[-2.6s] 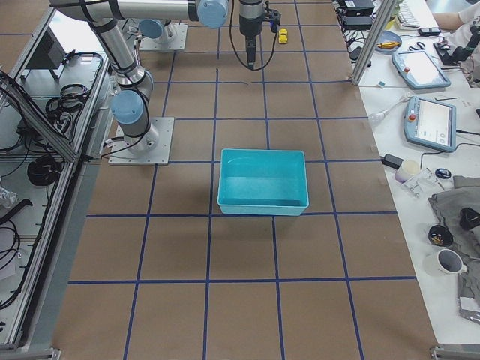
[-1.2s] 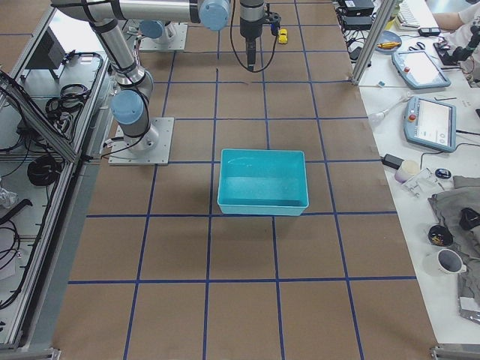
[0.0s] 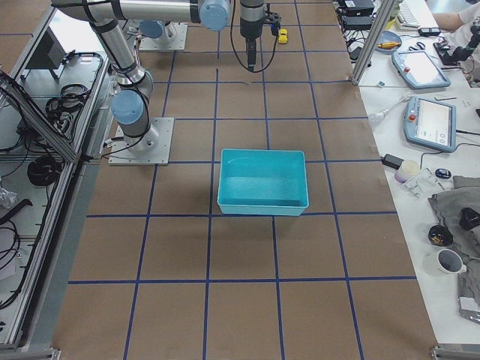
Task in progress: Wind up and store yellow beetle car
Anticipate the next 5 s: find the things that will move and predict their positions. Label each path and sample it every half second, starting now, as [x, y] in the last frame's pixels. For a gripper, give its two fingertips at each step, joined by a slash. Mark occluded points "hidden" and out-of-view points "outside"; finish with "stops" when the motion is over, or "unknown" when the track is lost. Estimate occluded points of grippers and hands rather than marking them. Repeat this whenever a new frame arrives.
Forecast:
robot's left gripper: outside outside outside outside outside [272, 7]/[260, 12] [284, 22]/[268, 22] [292, 31]/[277, 29] [292, 37]/[278, 34] [290, 38]/[277, 35] [287, 37]/[276, 35]

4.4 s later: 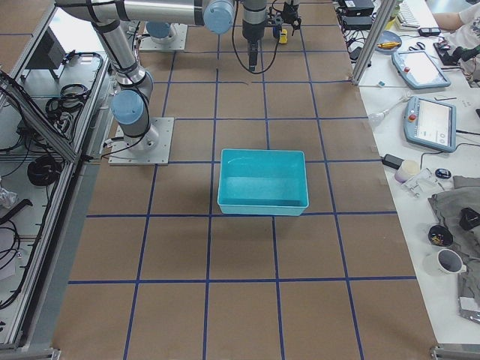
robot's left gripper: [291, 38]/[278, 35] [288, 38]/[276, 35] [287, 37]/[276, 35] [285, 38]/[278, 37] [286, 37]/[279, 37] [286, 37]/[279, 37] [286, 37]/[279, 37] [285, 36]/[278, 35] [284, 33]/[277, 33] stops

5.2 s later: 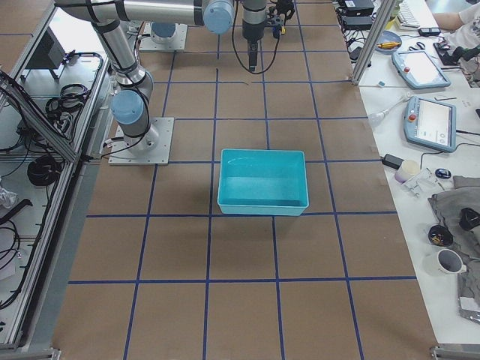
yellow toy beetle car: [281, 27] [280, 26] [280, 25] [279, 25] [279, 24] [280, 27] [280, 30] [284, 63] [288, 107] [292, 132] [295, 152]
robot's left gripper: [283, 29]/[276, 29] [282, 29]/[276, 28] [283, 29]/[276, 28] [283, 28]/[276, 27] [282, 26]/[275, 25] [282, 25]/[275, 25] [286, 23]/[273, 22] [286, 23]/[273, 22] [287, 21]/[274, 21] [289, 10]/[277, 16] outside/[276, 2]

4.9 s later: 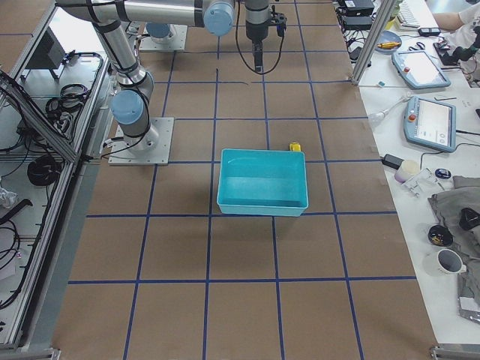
yellow toy beetle car: [295, 152] [295, 152] [295, 152] [295, 152] [295, 152] [295, 152] [295, 152] [296, 151] [296, 145] [297, 139] [293, 141]
robot's left gripper: outside/[278, 5] outside outside outside outside stops
robot's right gripper: [257, 57]/[258, 72] [265, 69]/[271, 84] [273, 91]/[287, 104] [279, 114]/[299, 121] [283, 133]/[304, 137] [286, 143]/[306, 146] [284, 146]/[304, 150] [287, 149]/[300, 152] [291, 148]/[301, 150] [294, 136]/[303, 138] [290, 121]/[301, 122]

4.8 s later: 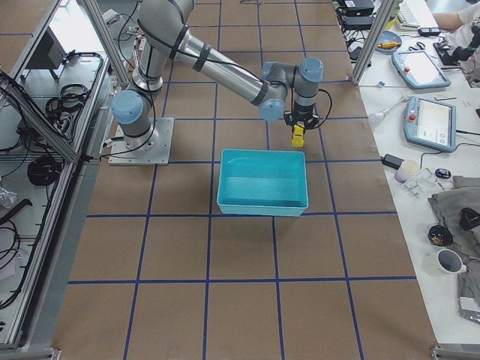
yellow toy beetle car: [298, 135] [287, 150] [277, 164] [270, 173] [266, 178] stops
robot's right gripper: [292, 126]/[302, 128] [287, 126]/[298, 128] [270, 160]/[282, 163] [261, 171]/[272, 173] [257, 172]/[268, 174] [255, 169]/[273, 174] [257, 154]/[280, 162] [255, 116]/[267, 134] [261, 86]/[262, 105] [261, 64]/[259, 80] [256, 53]/[254, 68]

